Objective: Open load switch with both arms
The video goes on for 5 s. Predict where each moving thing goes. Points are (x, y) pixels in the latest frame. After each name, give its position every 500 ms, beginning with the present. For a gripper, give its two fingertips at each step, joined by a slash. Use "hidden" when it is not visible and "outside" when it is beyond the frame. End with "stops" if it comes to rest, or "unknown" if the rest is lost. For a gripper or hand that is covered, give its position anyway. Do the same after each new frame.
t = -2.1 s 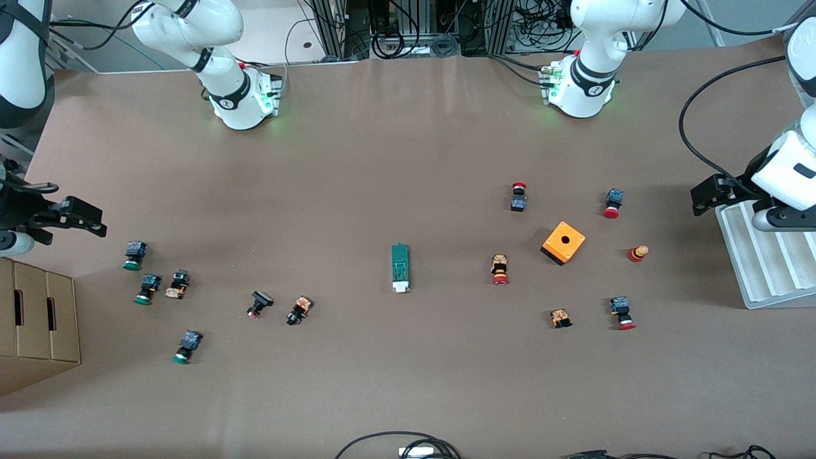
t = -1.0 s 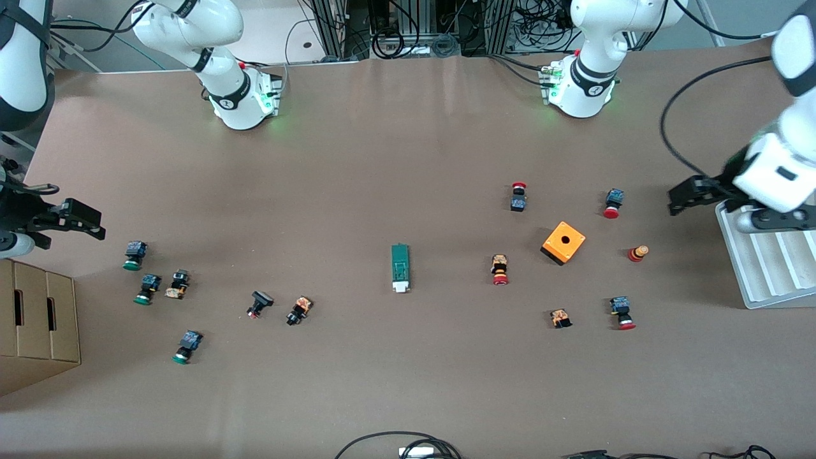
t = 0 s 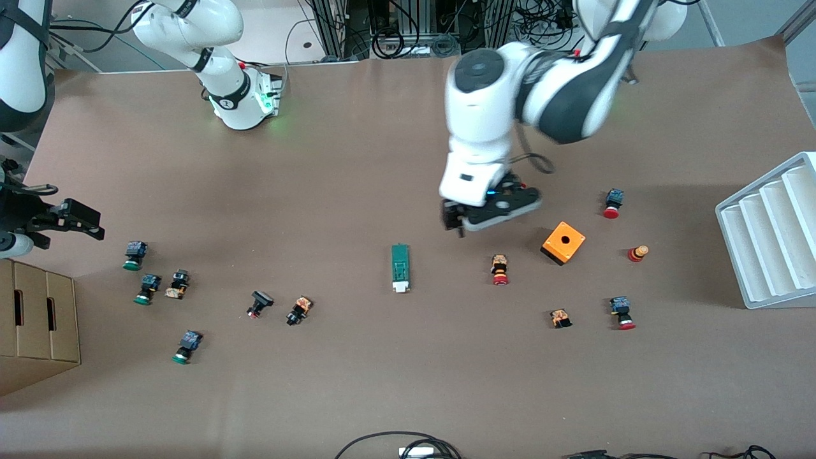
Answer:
robot's left gripper: (464, 235)/(505, 219) (420, 234)/(459, 222) (395, 227)/(430, 214) (382, 233)/(415, 222) (378, 230)/(409, 221) (380, 229)/(411, 222) stops
robot's right gripper: (52, 244)/(102, 236) (52, 244)/(102, 236) (52, 244)/(102, 236) (52, 244)/(101, 236) (69, 247)/(116, 239) (98, 249)/(141, 239) (115, 263)/(159, 249) (100, 274)/(145, 253) (116, 268)/(160, 260) (193, 259)/(231, 267) (259, 254)/(286, 282)

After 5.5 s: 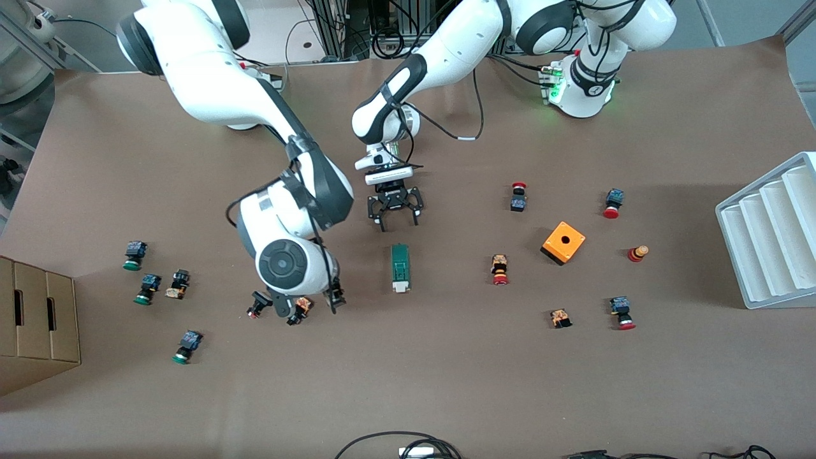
robot's right gripper: (326, 256)/(339, 292) (371, 269)/(371, 307) (393, 270)/(393, 304) (400, 277)/(399, 302) (400, 282)/(397, 306) (402, 281)/(399, 305) (404, 278)/(401, 301) stops

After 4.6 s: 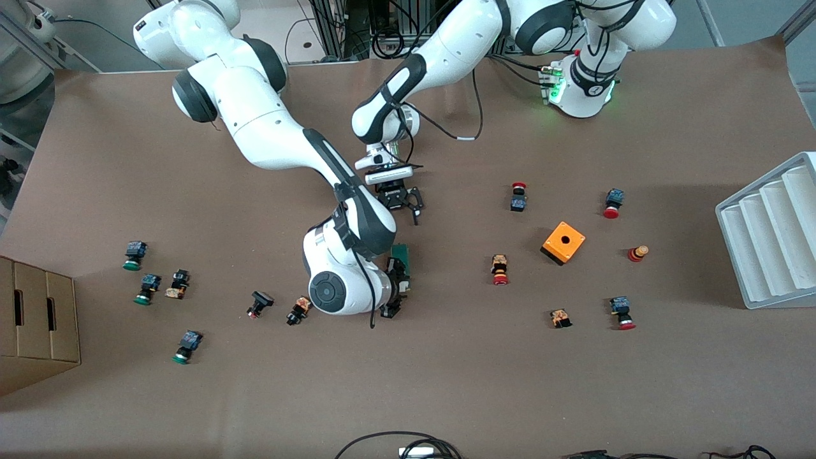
robot's right gripper: (407, 278)/(405, 296) (406, 279)/(404, 296) (404, 282)/(401, 299) (406, 281)/(404, 295) (406, 283)/(404, 294) (406, 283)/(404, 294) (405, 283)/(404, 293) (405, 281)/(403, 291) (404, 279)/(403, 289) (405, 275)/(404, 285) (407, 267)/(406, 277)

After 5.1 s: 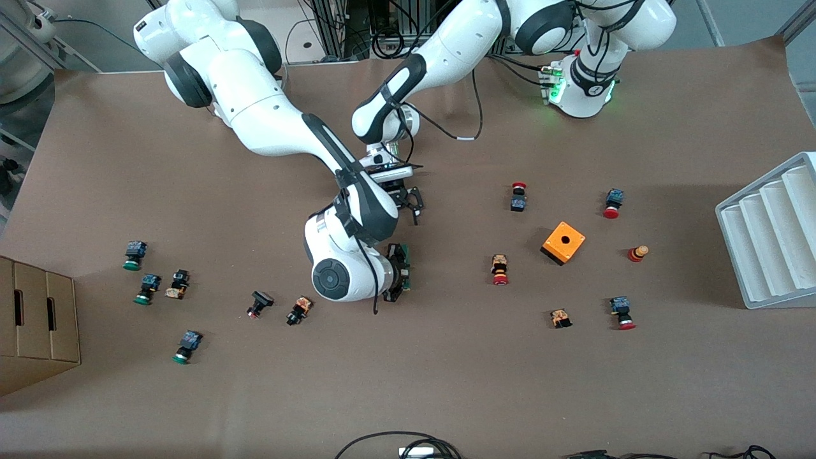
robot's right gripper: (407, 267)/(406, 277) (407, 263)/(406, 273) (405, 259)/(405, 270) (404, 255)/(404, 266) (405, 248)/(405, 258) (404, 246)/(404, 256) (403, 246)/(403, 256) (403, 242)/(403, 256) (380, 249)/(380, 285) (306, 256)/(315, 296) (221, 235)/(242, 269)

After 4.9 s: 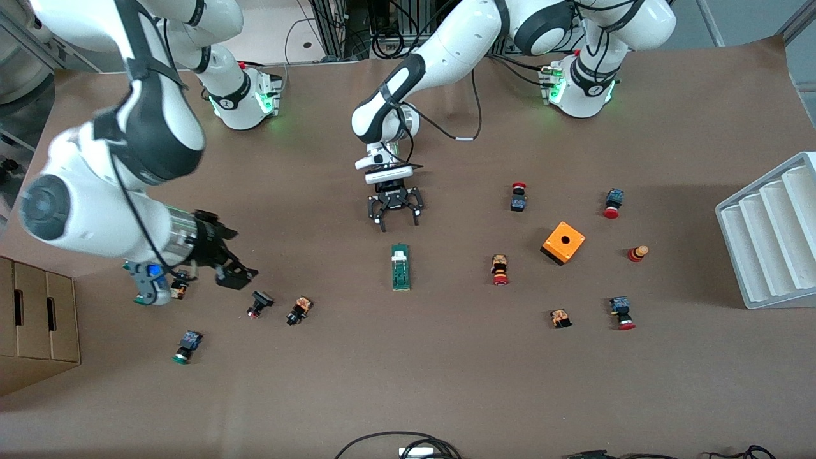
robot's left gripper: (385, 233)/(415, 227) (385, 233)/(415, 226) (385, 233)/(414, 224) (383, 234)/(413, 225) (384, 236)/(414, 225) (387, 239)/(419, 226) (393, 240)/(426, 227) (403, 243)/(438, 231) (418, 251)/(458, 241) (444, 256)/(489, 251) (490, 263)/(539, 264)
robot's right gripper: (236, 239)/(254, 275) (146, 227)/(178, 247) (70, 231)/(111, 233) (60, 243)/(105, 242) (62, 243)/(106, 242) (60, 244)/(105, 243) (60, 244)/(105, 243) (60, 245)/(106, 243) (64, 247)/(111, 245) (69, 248)/(115, 245) (84, 252)/(132, 247)

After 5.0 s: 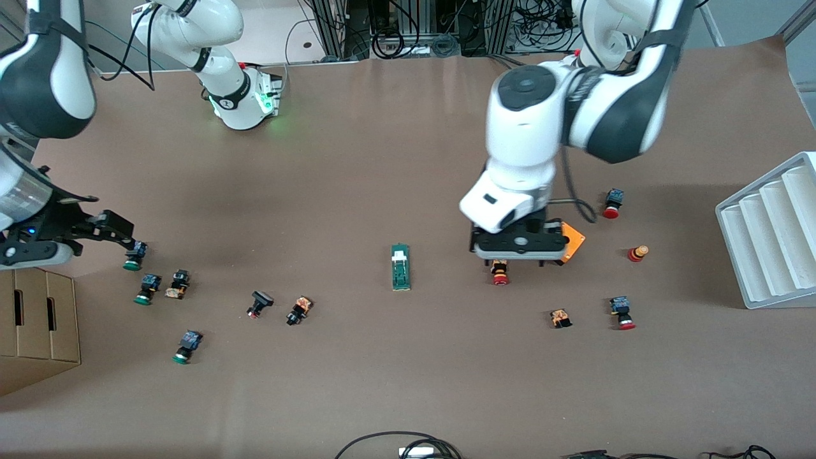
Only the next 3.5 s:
robot's left gripper: (488, 263)/(538, 264) (554, 265)/(607, 272) (632, 256)/(688, 271) (692, 249)/(750, 265) (689, 239)/(744, 248) (689, 232)/(744, 243) (696, 231)/(753, 243) (696, 228)/(753, 240)
robot's right gripper: (83, 252)/(132, 247) (83, 262)/(132, 256) (91, 264)/(140, 258) (82, 266)/(131, 262) (88, 266)/(135, 261) stops

